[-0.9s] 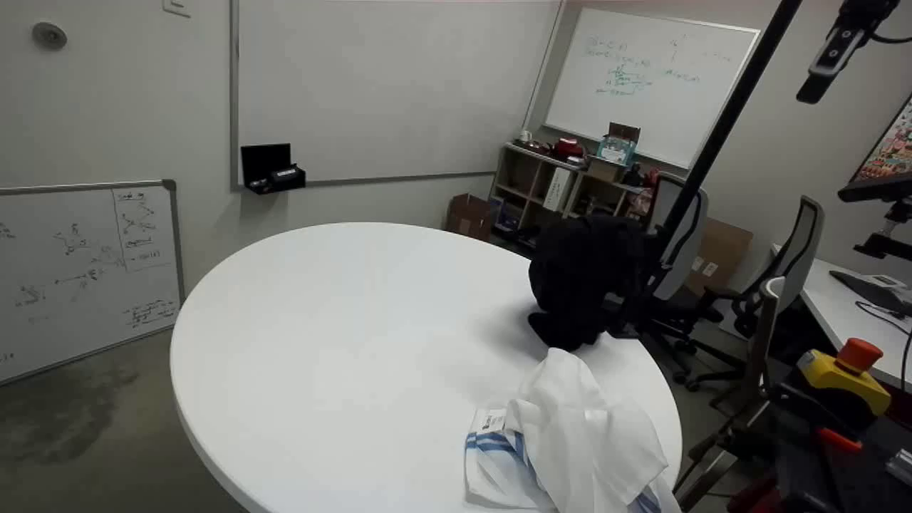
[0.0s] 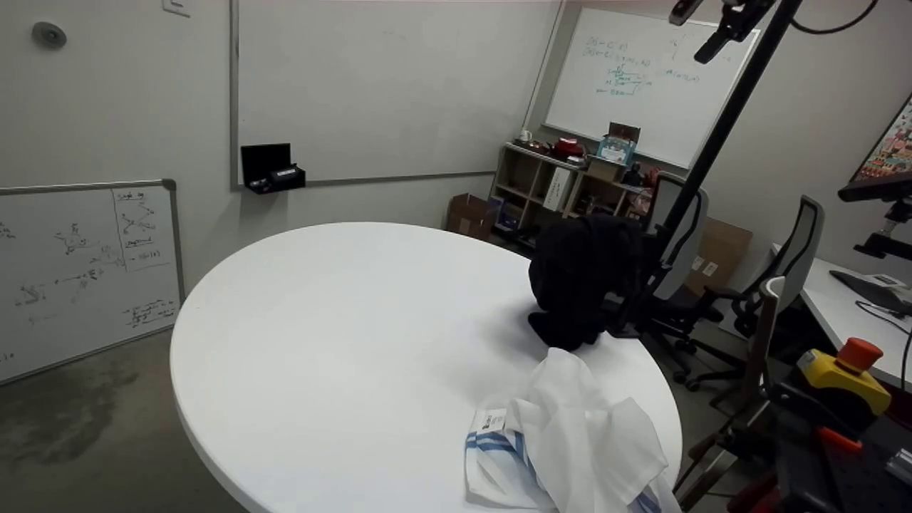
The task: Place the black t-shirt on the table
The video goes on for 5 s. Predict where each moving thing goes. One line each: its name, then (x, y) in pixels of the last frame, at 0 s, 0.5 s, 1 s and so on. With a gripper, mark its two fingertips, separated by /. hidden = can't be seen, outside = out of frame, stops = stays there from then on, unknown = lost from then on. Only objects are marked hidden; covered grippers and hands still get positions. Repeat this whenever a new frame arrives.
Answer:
black t-shirt: (584, 279) (584, 279) (584, 279) (584, 279) (584, 279) (584, 279) (584, 279) (585, 276) (583, 258) (567, 218) (564, 199)
gripper: (697, 62)/(673, 28) (644, 117)/(609, 97) (625, 166)/(586, 153) (630, 197)/(590, 188) (642, 218)/(602, 214) (643, 229)/(611, 227) (630, 235)/(622, 235) (623, 230)/(622, 229) (610, 159)/(609, 158) (625, 58)/(624, 56) outside

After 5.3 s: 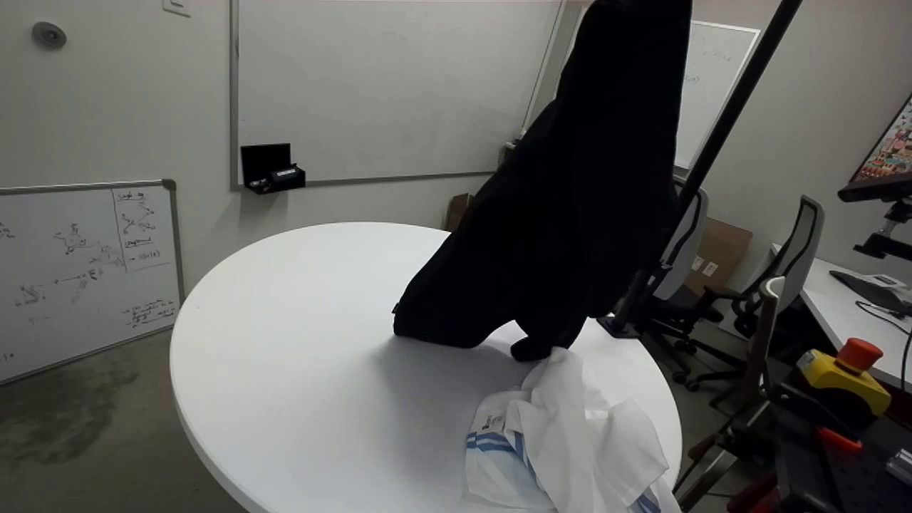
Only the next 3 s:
black t-shirt: (570, 198) (597, 233) (609, 300) (566, 337) (523, 380) (492, 422) (487, 427)
gripper: outside outside (714, 95)/(714, 93) (638, 142)/(638, 141) (610, 179)/(607, 177) (615, 191)/(595, 176) (660, 160)/(633, 128)

